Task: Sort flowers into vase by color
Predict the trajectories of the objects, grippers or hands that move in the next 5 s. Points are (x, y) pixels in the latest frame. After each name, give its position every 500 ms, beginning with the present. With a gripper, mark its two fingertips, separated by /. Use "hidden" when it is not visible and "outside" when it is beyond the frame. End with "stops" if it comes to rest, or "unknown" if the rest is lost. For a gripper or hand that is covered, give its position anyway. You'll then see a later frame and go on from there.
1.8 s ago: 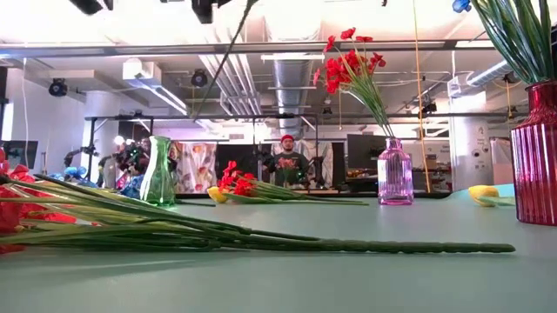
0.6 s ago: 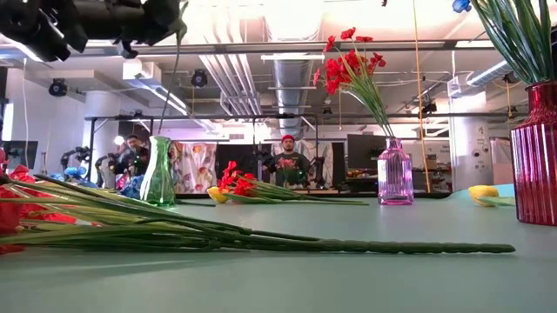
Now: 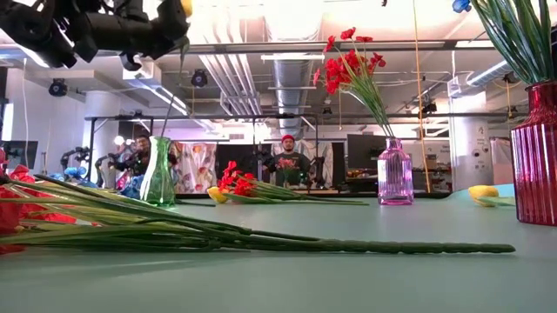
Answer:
yellow tulip: (180, 63) (178, 80) (182, 102) (182, 111) stops
robot's left gripper: (190, 44)/(190, 44) (188, 56)/(188, 56) (186, 59)/(192, 55) (186, 58)/(198, 49) (202, 44)/(208, 30) (151, 81)/(161, 69) (112, 114)/(123, 107) (76, 121)/(88, 118) (74, 121)/(87, 118) (64, 121)/(78, 118) (18, 123)/(37, 124)

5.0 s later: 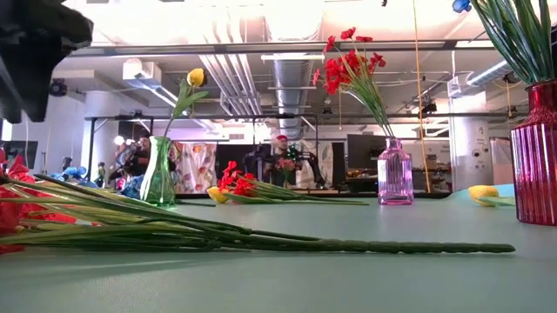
blue flower bunch: (63, 185) (63, 185) (65, 185) (66, 184) (69, 181) (125, 81) hidden hidden hidden hidden hidden
robot's left gripper: (18, 123)/(37, 124) outside/(28, 158) outside/(22, 186) outside/(17, 219) outside (58, 129)/(58, 129) outside outside outside outside outside

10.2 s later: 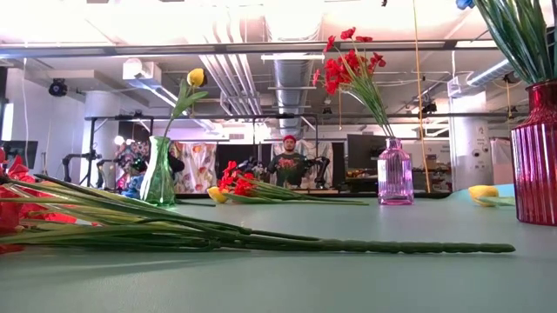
blue flower bunch: (520, 27) (526, 26) (527, 26) (529, 26) (533, 26) (539, 26) (541, 26) (542, 26) (542, 27) (544, 28) (547, 30)
robot's right gripper: outside outside outside outside outside outside outside outside outside outside outside/(529, 1)

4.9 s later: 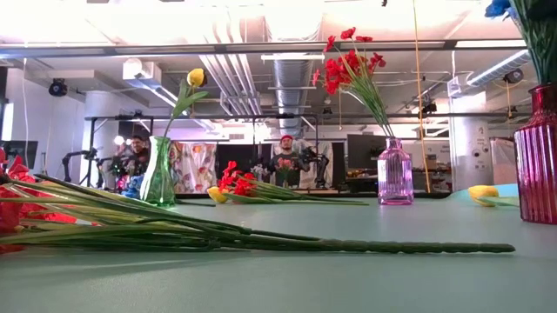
robot's right gripper: (528, 4)/(528, 5) outside outside outside outside outside outside outside outside outside outside

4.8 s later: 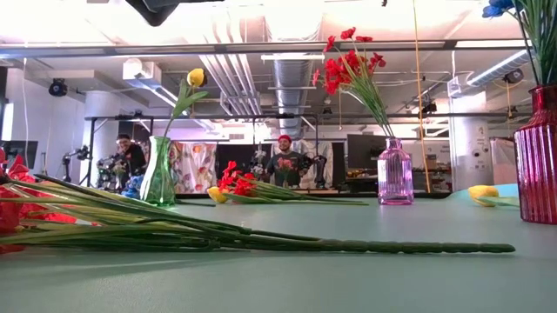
robot's left gripper: outside outside (217, 11)/outside (202, 27)/outside (147, 71)/(86, 24) (121, 68)/(57, 23) (122, 65)/(68, 28) (99, 78)/(49, 48) (135, 83)/(84, 48) (206, 159)/(177, 155) (216, 213)/(179, 219)

